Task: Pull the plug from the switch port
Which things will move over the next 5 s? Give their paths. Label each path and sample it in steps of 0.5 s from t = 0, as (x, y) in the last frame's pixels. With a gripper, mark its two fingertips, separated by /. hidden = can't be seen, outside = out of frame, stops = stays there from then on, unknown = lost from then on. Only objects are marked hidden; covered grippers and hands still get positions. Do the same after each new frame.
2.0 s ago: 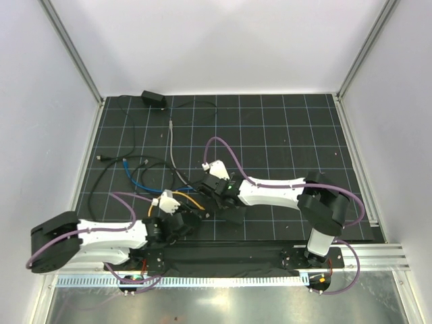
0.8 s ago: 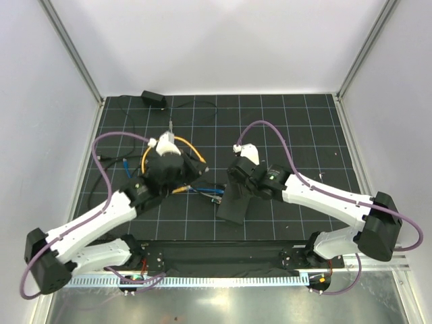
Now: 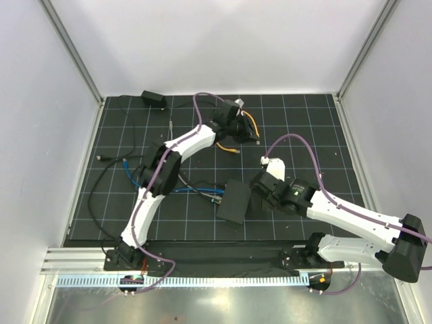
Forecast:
left gripper: (259, 137)/(256, 140) (253, 127)/(249, 133) (248, 118)/(239, 124) (216, 165)/(207, 174) (210, 198)/(199, 207) (211, 201)/(202, 207) (213, 201)/(206, 207) (216, 201)/(209, 208) (218, 201)/(214, 207) (219, 201)/(215, 206) (219, 201)/(217, 205)
right gripper: (254, 211)/(269, 213) (249, 212)/(265, 214) (243, 214)/(261, 215) (236, 207)/(253, 209) (232, 203)/(251, 204) (230, 202)/(248, 203) stops

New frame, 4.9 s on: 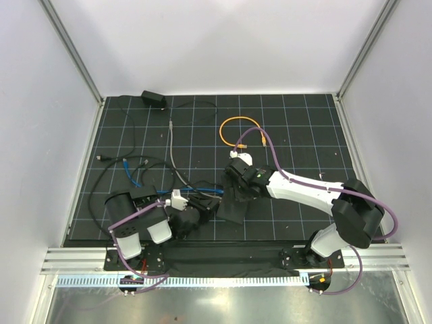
long black ethernet cable: (142, 188) (142, 188) (142, 188) (141, 187) (141, 187) (140, 186) (139, 186) (139, 185) (135, 182) (135, 159) (174, 127)
left gripper: (219, 201)/(217, 205) (219, 201)/(217, 205) (219, 201)/(217, 204) (218, 200)/(217, 204) (216, 200)/(215, 203) (214, 200)/(212, 203) (212, 199)/(210, 203) (211, 198)/(209, 202) (204, 189)/(202, 193) (193, 153)/(191, 157) (231, 112)/(227, 116)
right gripper: (227, 200)/(247, 202) (227, 200)/(247, 202) (225, 198)/(245, 198) (223, 198)/(244, 197) (222, 199)/(242, 199) (219, 199)/(240, 199) (217, 197)/(237, 197) (217, 197)/(237, 197) (218, 197)/(238, 197) (226, 198)/(246, 198) (241, 187)/(257, 187)

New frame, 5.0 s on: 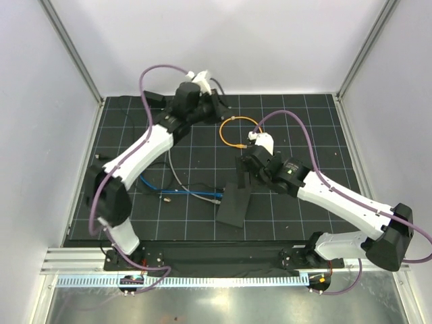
long black ethernet cable: (174, 127) (181, 130) (181, 135) stops
left gripper: (230, 111)/(227, 115) (241, 133)/(237, 135) (218, 127)/(211, 133) (213, 172)/(205, 180) (214, 200)/(206, 207) (217, 200)/(210, 207) (219, 200)/(214, 207) (219, 200)/(216, 206) (219, 200)/(217, 204) stops
right gripper: (240, 187)/(257, 187) (245, 193)/(262, 194) (241, 196)/(258, 196) (234, 195)/(252, 195) (229, 194)/(248, 195) (226, 194)/(246, 195) (225, 194)/(246, 194) (225, 194)/(246, 194) (225, 194)/(246, 194) (224, 195)/(245, 195) (222, 197)/(242, 196)

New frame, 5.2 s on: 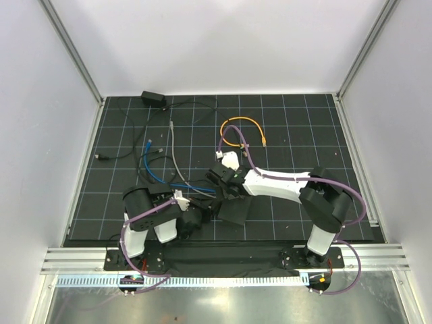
grey ethernet cable: (187, 169) (180, 162) (178, 148) (187, 130) (193, 127) (189, 128) (188, 133) (188, 146) stops
blue ethernet cable: (175, 175) (177, 173) (186, 162) (195, 157) (197, 154) stops
short coiled black cable: (157, 171) (160, 167) (173, 147) (185, 137) (191, 134) stops
left gripper: (221, 198)/(219, 202) (207, 191)/(205, 195) (203, 168)/(200, 172) (203, 139)/(200, 143) (204, 136)/(202, 140) (194, 136)/(189, 144) (186, 143)/(176, 151) (189, 180)/(179, 189) (200, 183)/(191, 191) (225, 186)/(218, 193) (228, 185)/(223, 192)
right gripper: (221, 198)/(242, 198) (222, 200)/(243, 200) (227, 200)/(247, 200) (235, 194)/(254, 195) (239, 194)/(257, 196) (240, 198)/(258, 199) (236, 197)/(254, 198) (232, 191)/(251, 191) (231, 190)/(250, 190) (234, 187)/(254, 188) (234, 186)/(254, 187)

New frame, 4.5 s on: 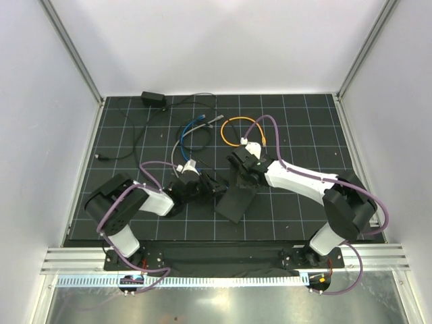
blue ethernet cable: (197, 153) (197, 153) (197, 153) (198, 151) (199, 151) (199, 152) (199, 152) (199, 152) (200, 151) (197, 143) (190, 131)
short coiled black cable: (194, 136) (194, 136) (194, 136) (194, 136) (194, 136) (195, 138) (196, 139) (196, 140) (196, 140) (195, 140) (185, 142)
left gripper: (227, 186)/(220, 193) (228, 185)/(223, 191) (228, 184)/(225, 188) (228, 183)/(226, 187) (225, 182)/(222, 186) (215, 175)/(212, 180) (206, 168)/(202, 174) (212, 173)/(207, 179) (230, 188)/(224, 194) (211, 182)/(208, 186) (183, 162)/(179, 168)
right gripper: (234, 186)/(254, 188) (234, 186)/(254, 187) (234, 186)/(254, 187) (233, 185)/(254, 185) (230, 185)/(251, 184) (230, 190)/(251, 189) (230, 195)/(251, 194) (233, 195)/(253, 195) (239, 191)/(257, 192) stops

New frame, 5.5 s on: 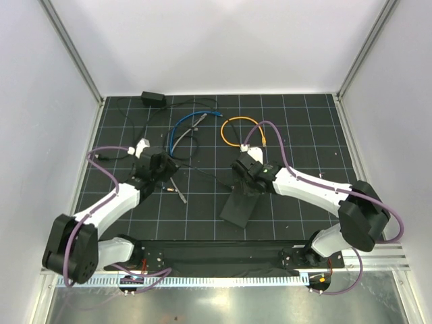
left gripper: (180, 166)/(171, 176) (214, 178)/(204, 186) (233, 187)/(225, 193) (234, 186)/(228, 192) (234, 185)/(229, 191) (236, 183)/(232, 189) (235, 183)/(232, 188) (234, 183)/(231, 187) (233, 182)/(230, 186) stops
right gripper: (238, 195)/(257, 196) (237, 195)/(257, 196) (239, 194)/(259, 195) (242, 191)/(261, 193) (247, 193)/(264, 195) (248, 195)/(266, 197) (247, 195)/(265, 197) (245, 195)/(264, 196) stops

